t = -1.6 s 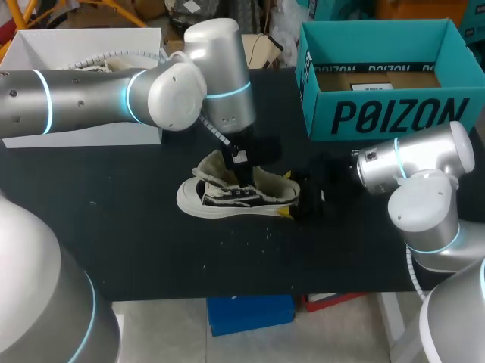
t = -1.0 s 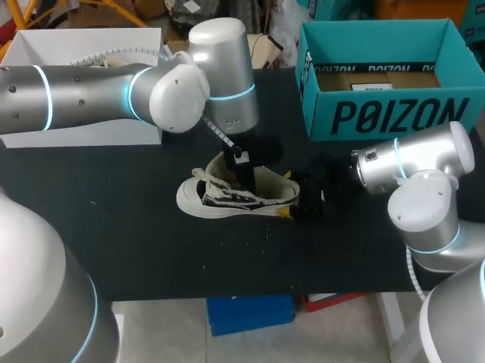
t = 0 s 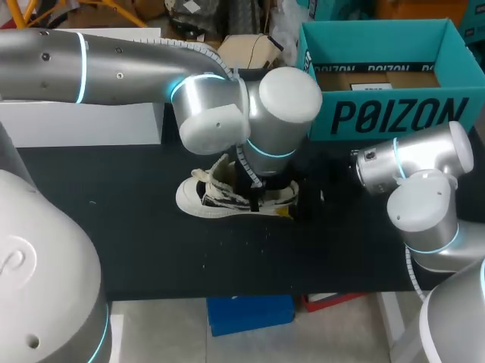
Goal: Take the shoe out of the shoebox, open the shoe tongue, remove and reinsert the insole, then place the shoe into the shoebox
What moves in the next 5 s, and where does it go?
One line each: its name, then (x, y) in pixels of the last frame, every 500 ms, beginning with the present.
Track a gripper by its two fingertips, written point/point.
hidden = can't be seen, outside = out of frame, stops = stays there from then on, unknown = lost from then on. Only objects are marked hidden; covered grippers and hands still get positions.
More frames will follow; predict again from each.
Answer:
blue and white insole: hidden hidden hidden hidden (244, 192) (246, 190) (249, 185) (251, 185) (254, 181) (256, 177) (261, 172)
robot's left gripper: (240, 196)/(241, 206) (236, 190)/(238, 200) (234, 192)/(235, 197) (238, 195)/(238, 196) (241, 193)/(241, 194) (245, 188)/(245, 189) (250, 184)/(250, 186) (266, 173)/(261, 194) (278, 171)/(275, 185) (284, 173)/(283, 177) (291, 173)/(290, 176)

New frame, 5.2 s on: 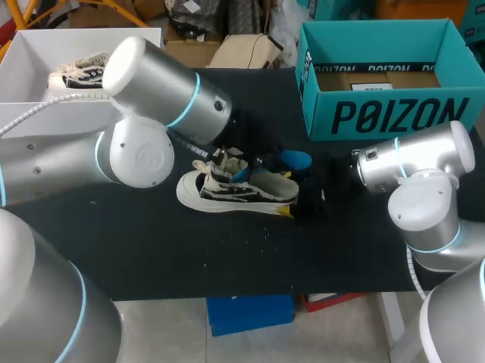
blue and white insole: (264, 169) (269, 154) (273, 142) (282, 124) (293, 111) (296, 114) (296, 108) (295, 104) stops
robot's left gripper: (295, 165)/(294, 169) (300, 140)/(299, 145) (301, 132)/(300, 136) (306, 95)/(306, 99) (308, 81)/(309, 84) (310, 75)/(310, 78) (311, 62)/(312, 64) (308, 55)/(308, 57) stops
robot's right gripper: (277, 210)/(279, 185) (277, 210)/(279, 185) (277, 210)/(279, 185) (277, 210)/(279, 185) (277, 210)/(279, 185) (277, 210)/(279, 185) (277, 210)/(279, 185) (279, 216)/(279, 186) (294, 199)/(290, 167) (292, 203)/(287, 172) (287, 198)/(284, 170)

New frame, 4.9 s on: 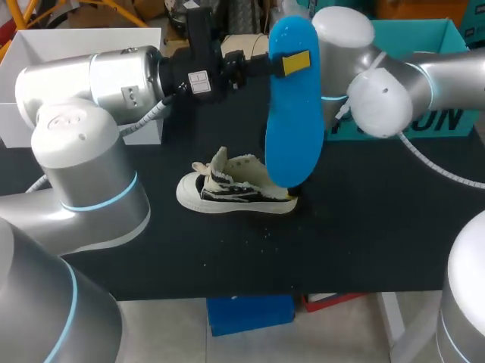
robot's right gripper: (288, 198)/(285, 170) (281, 203)/(280, 175) (277, 204)/(277, 175) (274, 204)/(272, 175) (275, 203)/(272, 173) (279, 203)/(274, 172) (282, 204)/(279, 174) (287, 204)/(285, 174) (291, 188)/(290, 158) (273, 179)/(271, 155) (257, 177)/(255, 163)

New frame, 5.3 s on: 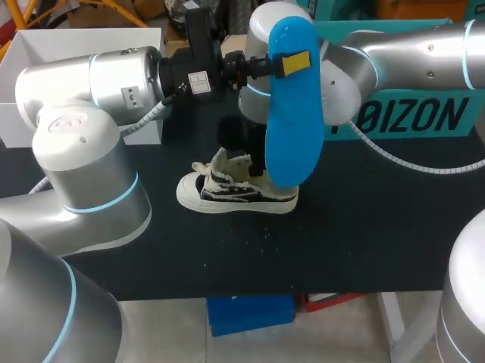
black and white canvas shoe: (238, 186) (238, 186) (238, 186) (240, 185) (243, 182) (249, 159) (238, 150) (230, 155) (232, 160) (235, 161) (238, 161)
robot's right gripper: (251, 178)/(248, 165) (243, 179)/(242, 170) (242, 174)/(242, 174) (242, 174)/(242, 174) (247, 171)/(247, 170) (251, 147)/(252, 146) (246, 136)/(247, 136) (242, 143)/(243, 143) (242, 153)/(243, 152) (234, 148)/(251, 148) (232, 132)/(266, 141)

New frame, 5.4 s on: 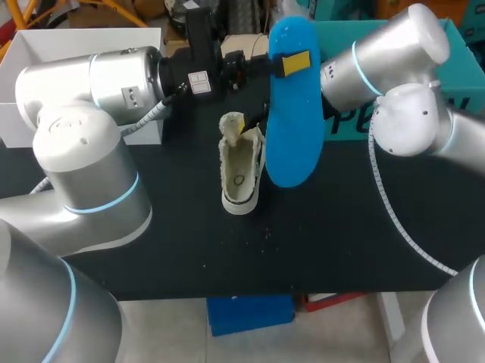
blue and white insole: (294, 104) (295, 105) (297, 107) (296, 120) (291, 149) (285, 178) (277, 188) (266, 185) (255, 181) (250, 166) (246, 151)
robot's left gripper: (308, 55)/(308, 57) (314, 64)/(314, 67) (318, 89)/(319, 95) (321, 127)/(321, 133) (307, 171)/(306, 176) (303, 199)/(302, 203) (294, 215)/(293, 219) (282, 225)/(282, 227) (269, 212)/(269, 215) (262, 195)/(262, 197) (258, 176)/(257, 178)
robot's right gripper: (240, 130)/(267, 141) (252, 112)/(269, 132) (257, 115)/(266, 137) stops

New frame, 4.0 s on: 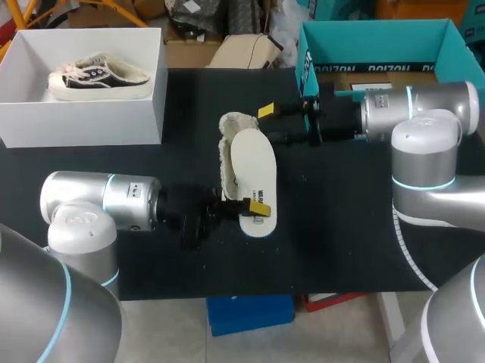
blue and white insole: (255, 181) (250, 166) (246, 151) (244, 145) (244, 145) (244, 145) (244, 146) stops
robot's left gripper: (269, 212)/(269, 215) (262, 195)/(262, 197) (258, 176)/(257, 178) (258, 174)/(257, 177) (258, 174)/(257, 177) (258, 174)/(257, 176) (258, 174)/(257, 176) (257, 169)/(255, 175) (253, 160)/(235, 184) (238, 140)/(208, 167) (239, 139)/(196, 161)
robot's right gripper: (258, 115)/(266, 137) (258, 115)/(266, 137) (258, 115)/(266, 137) (252, 124)/(256, 147) (246, 126)/(250, 149) (248, 134)/(251, 147) (248, 134)/(249, 138) (247, 138)/(247, 140) stops

